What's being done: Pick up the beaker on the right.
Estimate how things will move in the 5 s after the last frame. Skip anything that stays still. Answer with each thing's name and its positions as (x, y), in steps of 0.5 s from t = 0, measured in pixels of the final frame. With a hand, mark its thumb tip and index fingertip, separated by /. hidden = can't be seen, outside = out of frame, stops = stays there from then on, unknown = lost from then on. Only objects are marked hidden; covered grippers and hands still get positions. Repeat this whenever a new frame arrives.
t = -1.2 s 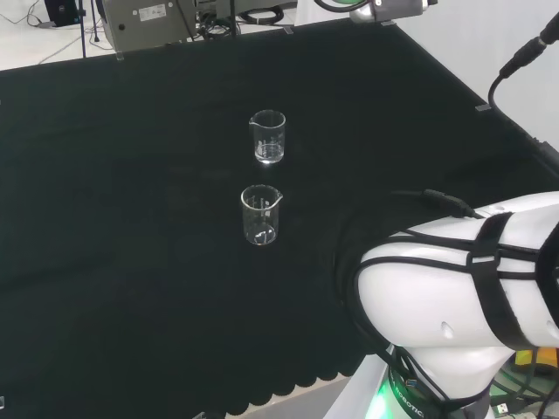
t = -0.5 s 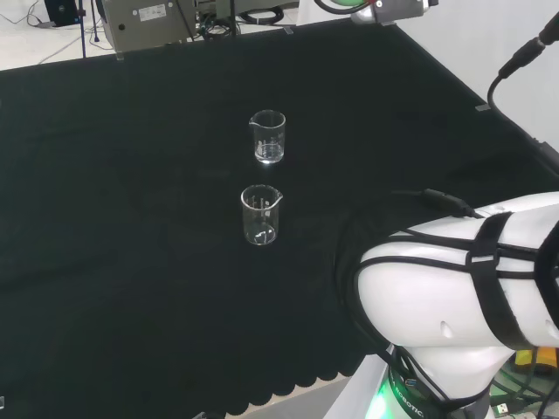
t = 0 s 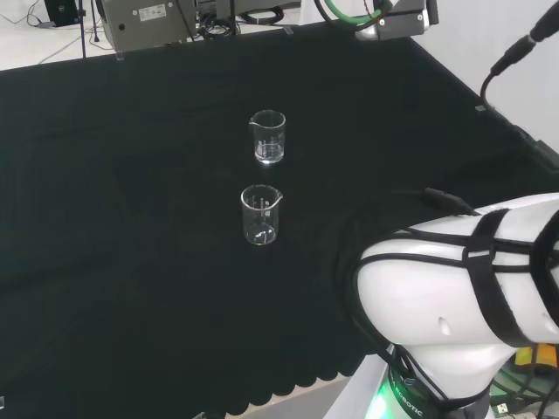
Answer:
white and black robot hand: outside outside (277, 39)/(287, 7) (283, 60)/(291, 26) (289, 82)/(295, 45) (289, 102)/(293, 64) (281, 120)/(281, 82) (274, 133)/(272, 93) (269, 138)/(265, 98) (266, 141)/(263, 103) (263, 145)/(260, 108)

